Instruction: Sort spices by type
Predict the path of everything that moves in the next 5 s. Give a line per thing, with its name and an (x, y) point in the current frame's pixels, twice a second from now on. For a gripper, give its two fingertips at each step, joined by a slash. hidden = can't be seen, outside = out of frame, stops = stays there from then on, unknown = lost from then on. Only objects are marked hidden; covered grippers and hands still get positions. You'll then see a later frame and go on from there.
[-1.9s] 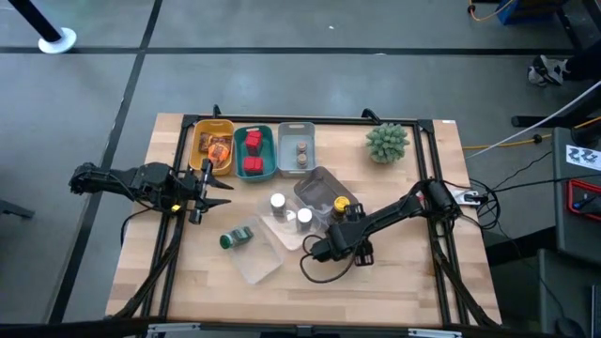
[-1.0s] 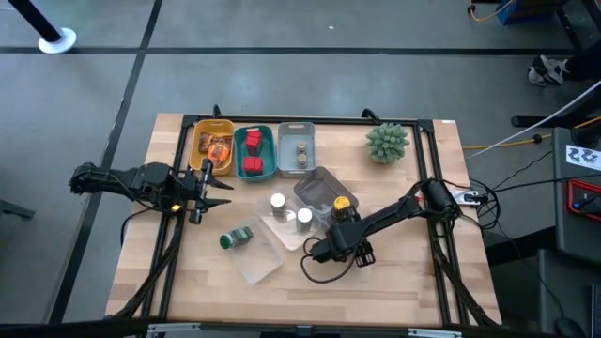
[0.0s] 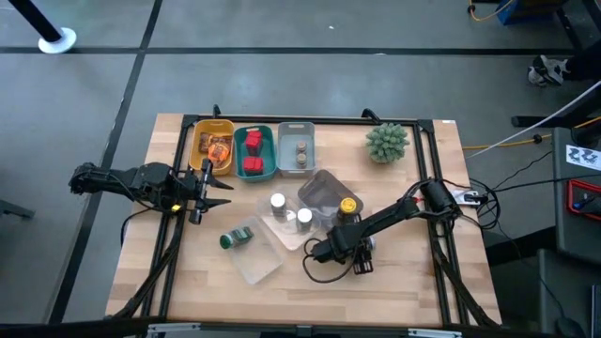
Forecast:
green-labelled spice jar: (358, 237) (341, 229) (312, 224) (278, 223) (272, 227) (269, 235) (268, 238) (268, 240) (269, 243) (269, 247) hidden
robot's left gripper: (233, 190)/(232, 200) (233, 190)/(232, 200) (234, 189)/(231, 200) (247, 190)/(245, 200) (268, 194)/(266, 205) (265, 217)/(262, 227) (259, 230)/(255, 240) (261, 223)/(258, 233) (263, 231)/(260, 241) (265, 231)/(262, 241) (261, 225)/(257, 235)
robot's right gripper: (365, 252)/(363, 240) (360, 251)/(359, 238) (330, 251)/(332, 237) (289, 237)/(292, 224) (281, 236)/(284, 224) (279, 244)/(281, 232) (277, 247)/(280, 235) (275, 247)/(277, 235) (273, 249)/(276, 236) stops

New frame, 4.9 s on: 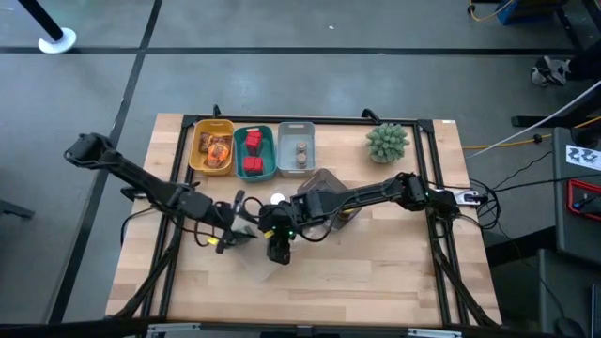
robot's left gripper: (262, 226)/(258, 237) (256, 220)/(252, 231) (239, 204)/(235, 215) (219, 186)/(216, 198) (227, 190)/(226, 201) (235, 192)/(234, 203) (234, 180)/(236, 190) stops
robot's right gripper: (269, 248)/(272, 235) (268, 250)/(271, 234) (273, 239)/(276, 221) (301, 207)/(303, 186) (331, 203)/(332, 181) (352, 203)/(354, 184) (377, 202)/(378, 186) (379, 212)/(378, 196) (379, 218)/(376, 200) (374, 192)/(376, 176) (373, 189)/(375, 173)

